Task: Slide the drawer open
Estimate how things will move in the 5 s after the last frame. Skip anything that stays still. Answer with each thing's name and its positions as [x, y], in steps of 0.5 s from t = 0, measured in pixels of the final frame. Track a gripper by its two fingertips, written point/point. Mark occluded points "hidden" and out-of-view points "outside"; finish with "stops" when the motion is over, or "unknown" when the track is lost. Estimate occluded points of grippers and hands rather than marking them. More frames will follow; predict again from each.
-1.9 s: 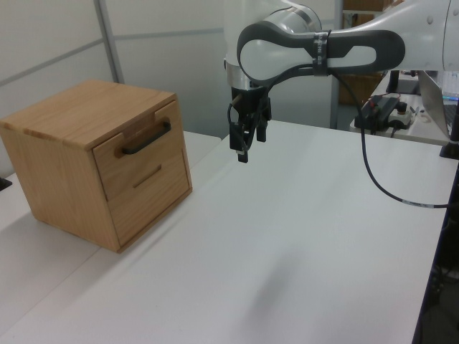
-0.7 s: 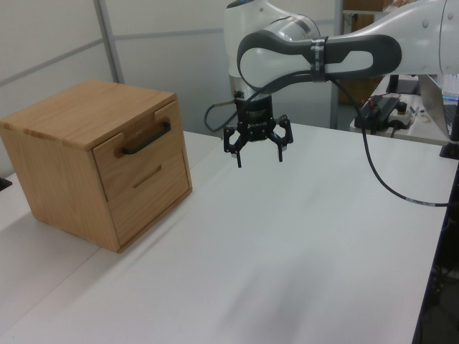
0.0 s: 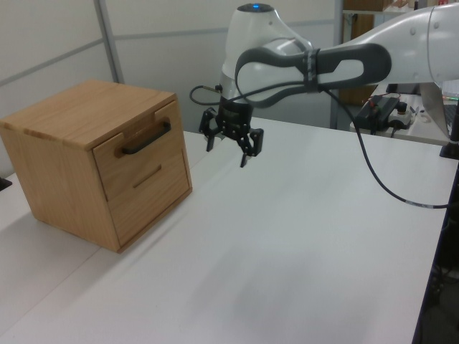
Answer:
wooden drawer with black handle: [123, 144] [123, 144] [123, 144] [123, 144] [123, 144] [124, 144] [128, 146] [136, 148] [144, 151] [156, 155] [166, 158]
gripper: [242, 165]/[211, 150] [202, 159]/[178, 135] [182, 154]/[163, 127] [164, 152]/[150, 128] [153, 147]/[147, 138] [151, 143]/[148, 138] [157, 145]/[154, 140] [167, 148]/[163, 143] [180, 152]/[176, 147] [197, 161]/[192, 157] [215, 166]/[210, 163]

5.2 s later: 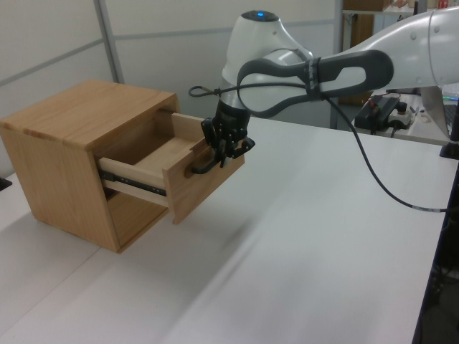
gripper: [224, 165]/[218, 162] [237, 165]/[231, 163] [245, 157]/[241, 156] [268, 156]/[245, 150] [289, 157]/[250, 162] [287, 151]/[257, 165] [287, 150]/[266, 169] [285, 154]/[266, 172] [284, 151]/[267, 170] [284, 138]/[266, 156] [283, 135]/[264, 153]

